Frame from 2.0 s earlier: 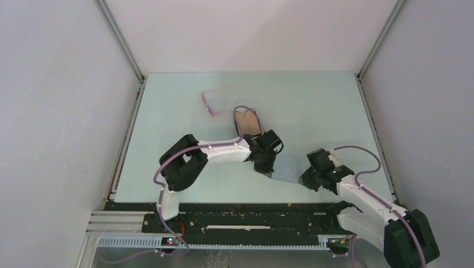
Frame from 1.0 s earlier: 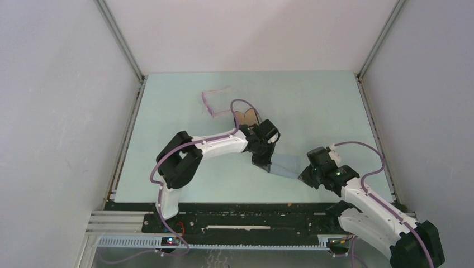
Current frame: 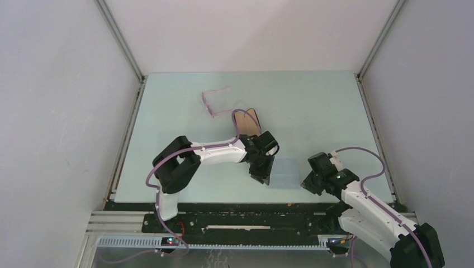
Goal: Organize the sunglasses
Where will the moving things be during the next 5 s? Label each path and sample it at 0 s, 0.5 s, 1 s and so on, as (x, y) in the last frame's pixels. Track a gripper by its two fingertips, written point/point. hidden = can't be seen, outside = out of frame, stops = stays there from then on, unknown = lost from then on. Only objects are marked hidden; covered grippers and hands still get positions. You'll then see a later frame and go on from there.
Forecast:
robot's left gripper: (264, 182)/(268, 183) (265, 185)/(267, 185) (267, 184)/(269, 184) (268, 185)/(269, 185) (268, 185)/(268, 185) (268, 182)/(268, 182) (268, 175)/(268, 175) (267, 170)/(267, 170) (269, 164)/(269, 164) stops
robot's right gripper: (303, 185)/(304, 186) (303, 185)/(305, 186) (302, 185)/(303, 186) (299, 185)/(300, 186) (299, 186)/(299, 186) (299, 182)/(299, 182) (298, 176)/(298, 176) (297, 171)/(297, 171) (297, 167)/(297, 167) stops

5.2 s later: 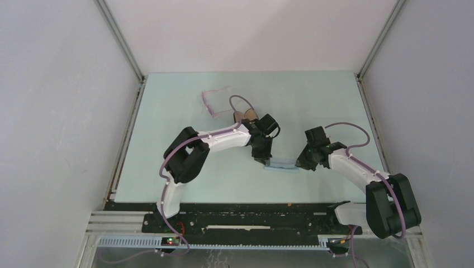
open glasses case with tan lining: (247, 125) (247, 125) (247, 125) (247, 125) (247, 125) (247, 125) (247, 125) (247, 125) (247, 125) (249, 125) (259, 126)
robot's left gripper: (266, 163)/(269, 163) (267, 151)/(273, 151) (275, 165)/(278, 165) (272, 170)/(274, 170) (273, 168)/(275, 168) (265, 166)/(267, 166) (252, 138)/(257, 138) (245, 143)/(253, 143) (229, 128)/(238, 125) (237, 129)/(239, 128) (247, 134)/(248, 133)

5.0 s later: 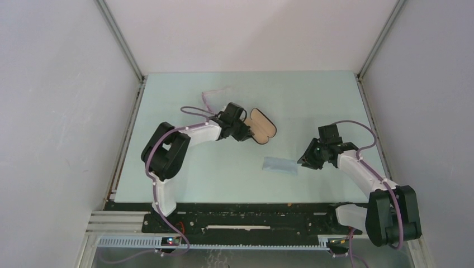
robot's left gripper: (252, 135)/(253, 134) (256, 142)/(260, 133) (258, 142)/(265, 129) (233, 126)/(244, 118) (233, 131)/(244, 126) (236, 138)/(247, 135) (234, 134)/(249, 132) (257, 162)/(269, 162) (261, 165)/(271, 165) (266, 167)/(273, 167) (268, 168)/(273, 167)

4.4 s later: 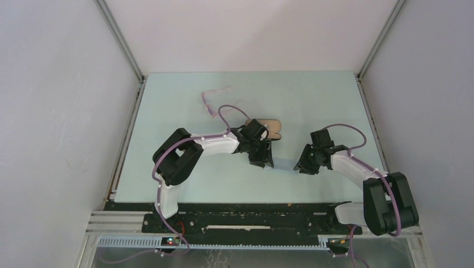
light blue cleaning cloth: (280, 165) (280, 165) (280, 165) (280, 165) (280, 165) (281, 165) (281, 164) (280, 158) (276, 145) (267, 127) (264, 130)
robot's left gripper: (265, 167)/(273, 166) (268, 168)/(273, 167) (264, 165)/(273, 165) (262, 164)/(269, 164) (265, 165)/(270, 165) (268, 165)/(271, 165) (270, 165)/(270, 165) (268, 159)/(268, 159) (264, 150)/(264, 150) (256, 124)/(256, 124) (252, 132)/(252, 132)
robot's right gripper: (295, 169)/(299, 171) (292, 167)/(296, 169) (295, 167)/(300, 169) (296, 166)/(300, 167) (293, 166)/(295, 167) (294, 167)/(294, 167) (293, 167)/(293, 167) (293, 160)/(293, 160) (290, 146)/(290, 146) (282, 131)/(282, 131) (278, 129)/(278, 129)

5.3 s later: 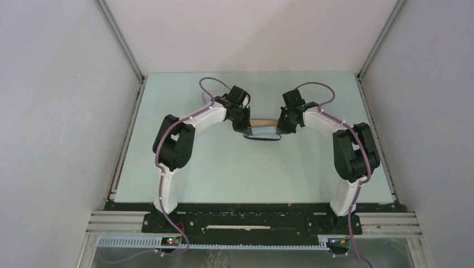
robot's left gripper: (251, 133)/(251, 133) (248, 140)/(248, 140) (247, 141)/(247, 141) (246, 140)/(247, 140) (242, 138)/(247, 137) (240, 140)/(246, 139) (241, 137)/(247, 136) (239, 129)/(244, 129) (220, 116)/(226, 115) (203, 105)/(211, 101) (203, 106)/(210, 101)
robot's right gripper: (278, 133)/(278, 133) (276, 136)/(276, 136) (277, 141)/(277, 141) (277, 141)/(277, 141) (277, 140)/(277, 140) (276, 140)/(279, 140) (275, 131)/(281, 133) (288, 128)/(295, 130) (299, 145)/(307, 147) (295, 145)/(302, 147) (290, 146)/(297, 148)

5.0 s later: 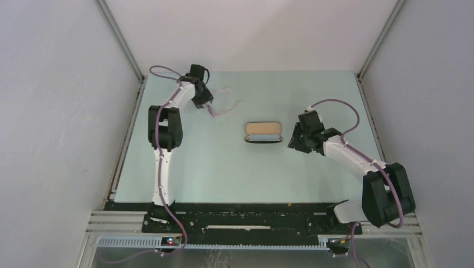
pink translucent sunglasses: (219, 102) (219, 104) (221, 122) (223, 141) (224, 151) (225, 146) (226, 140) (226, 138) (226, 138) (226, 139) (224, 153)
robot's left gripper: (203, 107)/(210, 102) (205, 109)/(209, 107) (207, 137)/(211, 136) (209, 156)/(214, 154) (196, 147)/(201, 144) (196, 144)/(200, 142) (209, 138)/(213, 136) (210, 139)/(214, 137) (200, 136)/(205, 133) (197, 137)/(203, 134) (192, 136)/(198, 132)
robot's right gripper: (289, 146)/(296, 148) (287, 144)/(293, 146) (278, 146)/(283, 147) (251, 160)/(257, 160) (243, 167)/(248, 166) (239, 161)/(241, 161) (228, 153)/(230, 153) (227, 151)/(235, 148) (228, 149)/(234, 142) (229, 153)/(232, 148) (224, 165)/(224, 165)

